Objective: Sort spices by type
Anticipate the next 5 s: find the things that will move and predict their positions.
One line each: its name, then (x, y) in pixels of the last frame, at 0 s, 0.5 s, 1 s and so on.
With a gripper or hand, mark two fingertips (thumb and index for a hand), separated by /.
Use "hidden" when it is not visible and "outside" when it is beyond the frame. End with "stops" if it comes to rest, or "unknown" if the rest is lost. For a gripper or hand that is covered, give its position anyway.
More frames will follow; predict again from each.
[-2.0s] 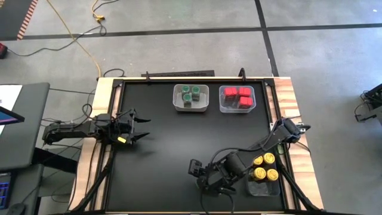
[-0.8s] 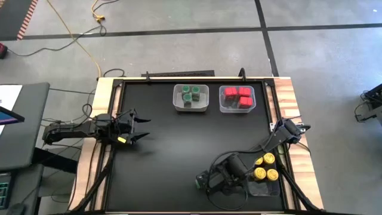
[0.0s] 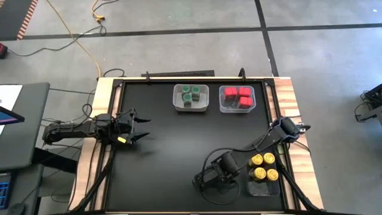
robot's right gripper: (212, 175)/(201, 182) (209, 177)/(196, 186) (207, 177)/(194, 187) (205, 178)/(192, 187) (206, 179)/(193, 188) (207, 182)/(194, 192) (207, 181)/(194, 190) (205, 181)/(195, 189) (204, 180)/(195, 187) (203, 179)/(192, 184) (199, 173)/(188, 172)

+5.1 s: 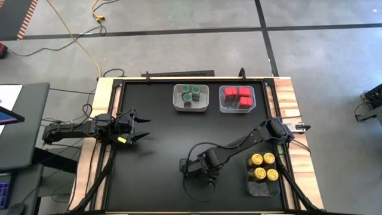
robot's right gripper: (199, 171)/(188, 170) (197, 161)/(189, 152) (203, 152)/(197, 141) (200, 151)/(198, 140) (194, 150)/(195, 137) (188, 147)/(191, 132) (206, 147)/(204, 134) (216, 148)/(214, 136) (212, 148)/(210, 132) (209, 146)/(207, 131) (207, 154)/(200, 140)

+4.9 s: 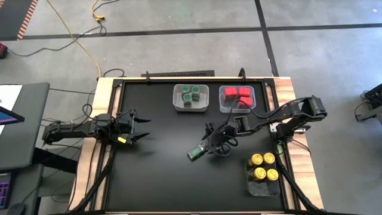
green-lidded spice jar: (198, 152) (199, 152) (200, 152) (204, 149) hidden hidden hidden (210, 142) stops
robot's right gripper: (207, 154)/(201, 140) (207, 156)/(200, 144) (206, 152)/(202, 144) (212, 148)/(209, 140) (226, 144)/(222, 135) (221, 148)/(219, 139) (218, 143)/(218, 134) stops

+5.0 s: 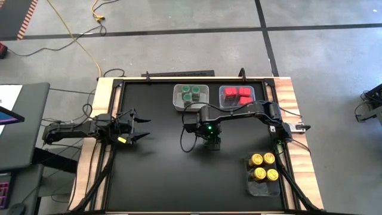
human hand: outside outside outside outside outside outside outside outside (347, 124)/(349, 130) (294, 83)/(296, 89) (242, 53)/(245, 58)
robot's right gripper: (218, 141)/(218, 132) (218, 141)/(218, 132) (218, 141)/(218, 132) (218, 141)/(218, 131) (218, 143)/(218, 130) (220, 139)/(220, 126) (228, 126)/(231, 111) (231, 132)/(232, 118) (223, 140)/(219, 126) (217, 142)/(208, 130) (216, 144)/(207, 135)

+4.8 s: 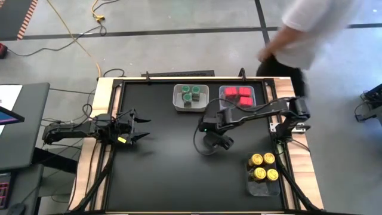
green-lidded spice jar: (211, 140) hidden hidden hidden hidden hidden hidden hidden hidden hidden (195, 101)
human hand: (258, 56)/(261, 61) (210, 48)/(214, 52) (153, 47)/(158, 51) (67, 42)/(72, 46) (24, 57)/(31, 59) (17, 73)/(25, 73) outside outside outside outside outside
robot's right gripper: (215, 143)/(206, 133) (215, 144)/(207, 136) (213, 142)/(208, 135) (209, 138)/(204, 131) (198, 111)/(196, 102) (202, 96)/(202, 88) (200, 100)/(201, 93) (197, 103)/(198, 96) stops

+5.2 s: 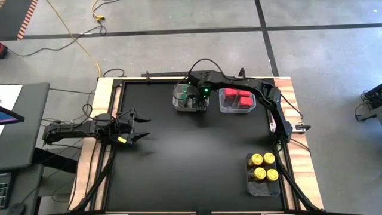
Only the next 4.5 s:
robot's right gripper: (196, 106)/(197, 98) (195, 106)/(196, 97) (197, 104)/(197, 95) (206, 94)/(209, 86) (212, 109)/(215, 101) (227, 120)/(229, 111) (239, 127)/(239, 118) (241, 134)/(239, 125) (239, 137)/(237, 128) (239, 138)/(237, 127)

